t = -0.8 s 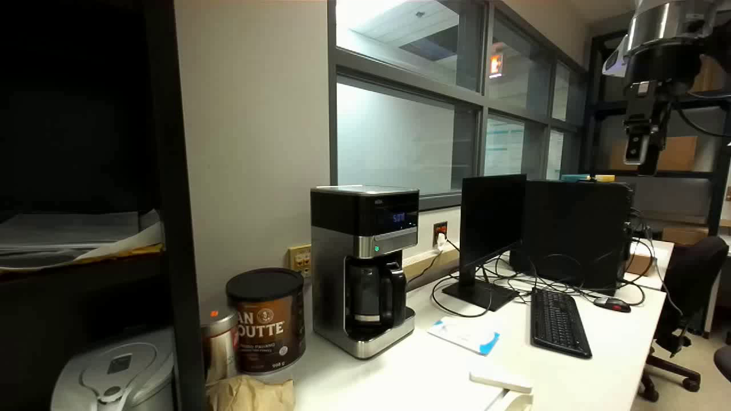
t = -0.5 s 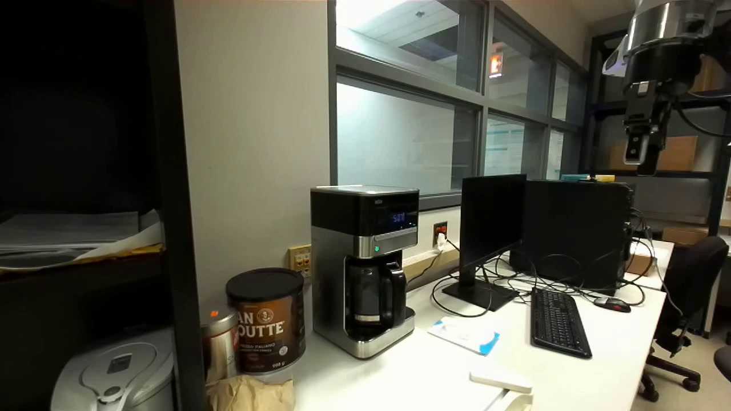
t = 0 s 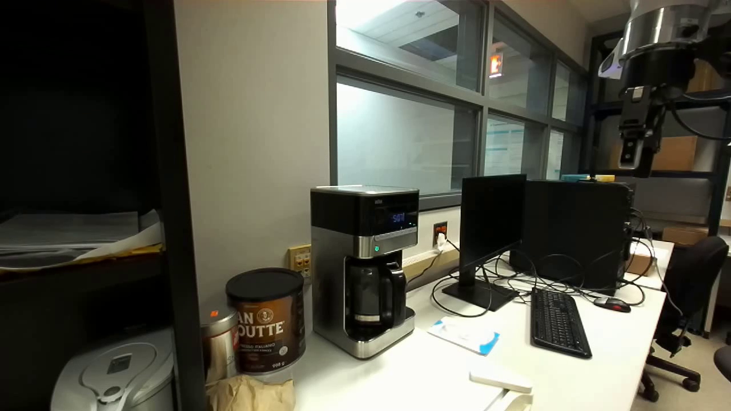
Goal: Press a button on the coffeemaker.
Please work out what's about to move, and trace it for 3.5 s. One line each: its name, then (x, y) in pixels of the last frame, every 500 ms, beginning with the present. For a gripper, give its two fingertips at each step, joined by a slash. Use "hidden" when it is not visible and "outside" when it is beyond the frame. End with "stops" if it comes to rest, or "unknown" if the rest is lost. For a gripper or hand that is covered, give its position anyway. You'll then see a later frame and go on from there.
gripper: (639, 178)/(625, 170) (582, 205)/(570, 210) (506, 219)/(503, 224) (459, 220)/(459, 221) (429, 226)/(429, 227) (415, 231)/(415, 231) (413, 232)/(413, 232) (408, 240)/(408, 240)

